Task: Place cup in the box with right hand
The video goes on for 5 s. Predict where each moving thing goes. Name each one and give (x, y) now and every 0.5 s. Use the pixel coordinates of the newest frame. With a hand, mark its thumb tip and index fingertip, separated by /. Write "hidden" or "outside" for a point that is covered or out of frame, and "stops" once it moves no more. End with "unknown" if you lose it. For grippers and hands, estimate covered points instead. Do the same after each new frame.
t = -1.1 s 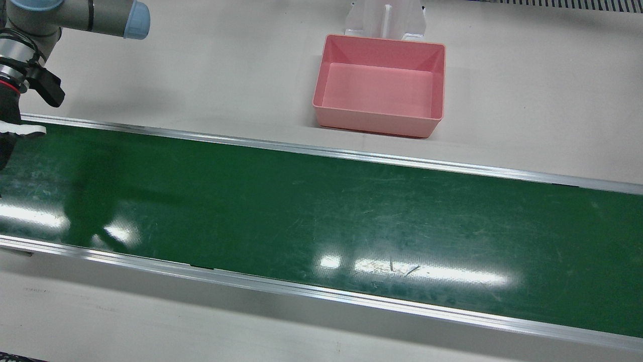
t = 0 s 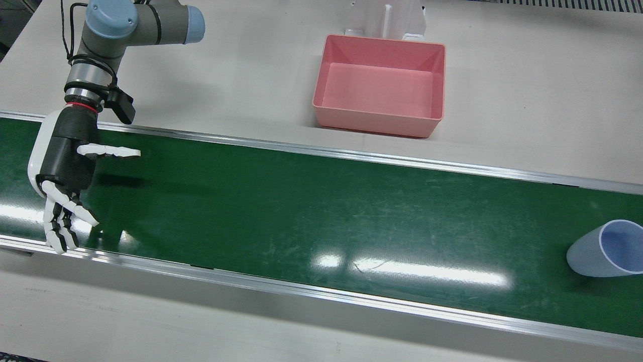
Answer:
light blue plastic cup: (609, 249) (545, 240) (481, 230) (417, 221) (354, 212) (291, 204) (233, 196) (187, 188) (152, 180) (137, 160) (168, 119)
white and black robot hand: (140, 153)/(97, 223) (147, 156)/(107, 224) (154, 160)/(116, 225) (163, 160)/(128, 224) (173, 161)/(141, 223) (182, 151)/(153, 220) (188, 146)/(159, 218) (185, 149)/(156, 215) (174, 158)/(146, 209) (173, 147)/(148, 189) (199, 106)/(181, 147)

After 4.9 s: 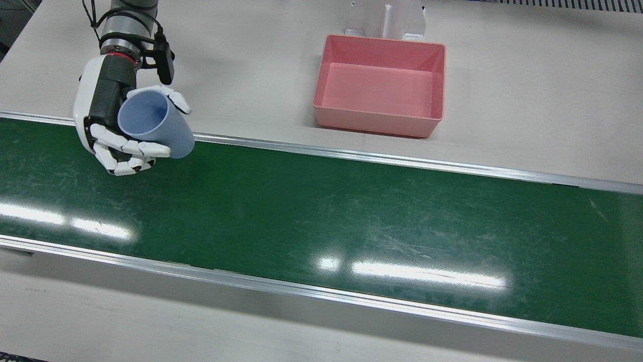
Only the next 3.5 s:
light blue plastic cup: (156, 124) (220, 99) (285, 74) (350, 49) (355, 71) (352, 78) (346, 72) (352, 68)
white and black robot hand: (189, 111)/(169, 152) (246, 84)/(237, 124) (303, 57)/(305, 96) (359, 30)/(373, 68) (369, 20)/(379, 71) (348, 11)/(352, 69) (303, 4)/(301, 63) (152, 43)/(120, 112)

